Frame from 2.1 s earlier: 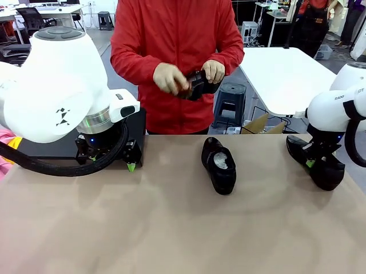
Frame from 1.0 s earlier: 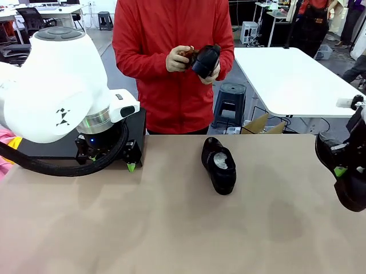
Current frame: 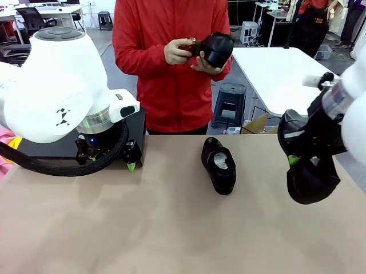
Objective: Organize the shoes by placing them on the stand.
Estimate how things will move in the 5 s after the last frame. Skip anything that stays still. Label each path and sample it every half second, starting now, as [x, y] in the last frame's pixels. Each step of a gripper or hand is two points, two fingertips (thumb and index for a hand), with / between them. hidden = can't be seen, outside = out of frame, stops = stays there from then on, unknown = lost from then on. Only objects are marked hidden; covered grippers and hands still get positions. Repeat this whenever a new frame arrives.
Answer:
black leather shoe: [306, 158] [277, 162] [249, 167] [213, 190] [184, 210] [180, 217] [177, 224] [174, 227] stops
black leather shoe: [215, 50] [211, 54] [207, 58] [212, 63] [210, 67] [218, 66] [220, 66] [221, 62] [224, 52] [225, 45] [227, 44]
wooden shoe brush: [190, 46] [190, 46] [190, 46] [194, 53] [205, 48] [196, 59] [194, 62] [200, 49] [198, 50] [200, 47] [205, 44]
hand on the left: [193, 42]/[191, 54] [196, 38]/[192, 49] [198, 34]/[192, 45] [204, 41]/[198, 51] [215, 35]/[207, 45] [206, 47]/[200, 57] [205, 50]/[198, 60] [208, 39]/[204, 51] [204, 42]/[203, 51] [206, 42]/[206, 52] [212, 39]/[212, 50]
hand on the right: [202, 53]/[192, 67] [207, 57]/[195, 67] [213, 60]/[198, 68] outside [227, 63]/[215, 78] [230, 64]/[217, 80] [229, 65]/[216, 81] [222, 62]/[209, 71] [221, 56]/[211, 69] [218, 54]/[210, 68] [218, 55]/[208, 67]
robot's left gripper: [131, 169]/[102, 163] [131, 169]/[102, 163] [124, 165]/[94, 161] [95, 154]/[62, 156] [97, 157]/[65, 158] stops
robot's right gripper: [295, 161]/[293, 161] [294, 163]/[292, 163] [233, 175]/[231, 175] [188, 196]/[186, 195] [175, 216]/[173, 216] [173, 224]/[171, 224] [170, 228]/[165, 228] [175, 222]/[153, 222] [179, 223]/[142, 219] stops

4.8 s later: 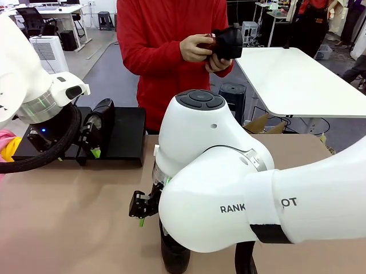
black leather shoe: [224, 44] [230, 45] [233, 44] [233, 45] [221, 59] [218, 66] [232, 64] [239, 70] [238, 84] [236, 98] [241, 125]
wooden shoe brush: [206, 42] [205, 46] [196, 51] [190, 52] [213, 43] [224, 40] [202, 60] [180, 77] [172, 83] [163, 89] [160, 91]
hand on the left: [213, 39]/[212, 53] [210, 39]/[213, 46] [198, 43]/[202, 53] [192, 44]/[193, 54] [221, 30]/[217, 39] [234, 25]/[229, 35] [209, 51]/[204, 62] [184, 72]/[182, 82] [174, 77]/[172, 88] [164, 82]/[162, 94] [162, 84]/[159, 96]
hand on the right: [214, 55]/[206, 66] [224, 54]/[211, 68] [230, 54]/[222, 60] [234, 53]/[228, 63] [237, 58]/[222, 73] [241, 61]/[224, 77] [244, 62]/[232, 76] [243, 68]/[237, 79] [239, 76]/[240, 85] [235, 84]/[243, 91] [238, 109]/[252, 118]
robot's left gripper: [97, 155]/[65, 157] [97, 155]/[65, 157] [101, 157]/[69, 159] [109, 165]/[72, 175] [120, 175]/[83, 183] [146, 208]/[109, 210] [165, 221]/[129, 220] [169, 232]/[134, 231] [171, 236]/[136, 236] [169, 242]/[147, 242] [165, 243]/[162, 243]
robot's right gripper: [178, 225]/[142, 222] [178, 225]/[142, 222] [187, 216]/[148, 215] [239, 197]/[198, 194] [250, 196]/[210, 192] [327, 184]/[283, 172] [337, 192]/[294, 178] stops

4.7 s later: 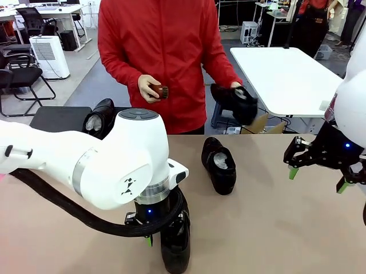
black leather shoe: [174, 227] [174, 218] [162, 188] [144, 169] [137, 148] [124, 120] [126, 114] [127, 118] [127, 122] [127, 125] [127, 126]
black leather shoe: [236, 103] [244, 139] [249, 163] stops
wooden shoe brush: [159, 91] [161, 91] [164, 91] [165, 91] [167, 90] [167, 90] [160, 90] [163, 90] [167, 90] stops
hand on the left: [160, 84]/[158, 96] [163, 84]/[159, 96] [166, 83]/[161, 96] [167, 83]/[164, 96] [168, 83]/[166, 96] [167, 83]/[168, 96] [161, 82]/[160, 95] [165, 83]/[163, 96] [169, 84]/[166, 96] stops
hand on the right: [233, 87]/[244, 93] [242, 123]/[258, 134] [246, 147]/[265, 162] [250, 148]/[266, 163] [232, 126]/[240, 131] [213, 124]/[216, 128] [210, 128]/[214, 132] [211, 130]/[215, 133] stops
robot's left gripper: [167, 243]/[153, 243] [166, 240]/[164, 240] [152, 206]/[150, 206] [133, 183]/[132, 183] [132, 175]/[130, 176] [113, 133]/[112, 133] [119, 126]/[118, 126] [118, 130]/[117, 130] [119, 132]/[118, 132] [118, 134]/[117, 134] [120, 133]/[114, 133]

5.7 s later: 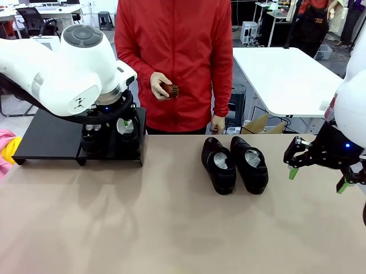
robot's left gripper: [127, 123]/[110, 123] [126, 128]/[110, 128] [127, 125]/[111, 125] [141, 99]/[123, 94] [155, 141]/[139, 134] [122, 156]/[105, 152] [127, 158]/[110, 154] stops
robot's right gripper: [336, 190]/[293, 176] [336, 190]/[293, 176] [336, 190]/[293, 176] [336, 190]/[293, 176] [336, 190]/[293, 176] [319, 173]/[279, 163] [256, 145]/[226, 144] [245, 150]/[220, 150] [239, 157]/[222, 157] [240, 166]/[223, 166] [235, 168]/[221, 167]

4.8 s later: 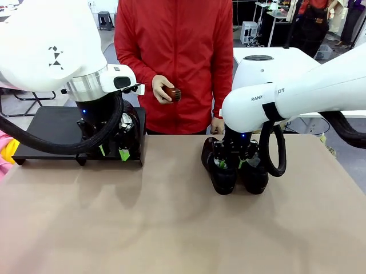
dark brown leather shoe: [219, 166] [219, 166] [217, 165] [209, 189] [197, 206] [186, 214] [184, 221] stops
robot's left gripper: [126, 158]/[109, 153] [126, 158]/[109, 153] [126, 158]/[109, 153] [126, 158]/[109, 153] [126, 158]/[109, 153] [126, 158]/[109, 153] [126, 158]/[109, 153] [126, 158]/[109, 153] [126, 158]/[109, 153] [126, 158]/[109, 153] [171, 179]/[152, 174]
robot's right gripper: [238, 167]/[221, 166] [231, 169]/[225, 169] [228, 168]/[227, 168] [225, 174]/[223, 174] [211, 215]/[209, 214] [199, 225]/[198, 225] [202, 225]/[191, 224] [219, 214]/[193, 209] [223, 216]/[190, 210] [223, 215]/[191, 209] [277, 175]/[247, 156]

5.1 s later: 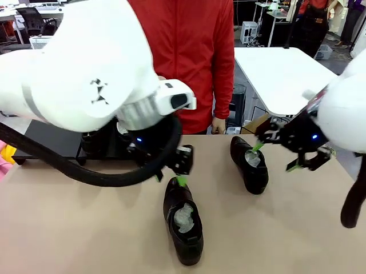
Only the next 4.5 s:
dark brown leather shoe: [184, 221] [184, 221] [184, 221] [184, 221] [184, 221] [184, 221] [184, 220] [185, 218] [169, 163] [132, 112]
robot's left gripper: [183, 183]/[162, 179] [207, 210]/[183, 207] [221, 203]/[199, 205] [218, 212]/[197, 214] [210, 215]/[190, 217] [206, 223]/[187, 224] [198, 222]/[195, 222] [199, 222]/[197, 222] [188, 181]/[187, 181] [138, 115]/[137, 115]
robot's right gripper: [287, 169]/[257, 148] [303, 164]/[273, 143] [300, 164]/[270, 144] stops

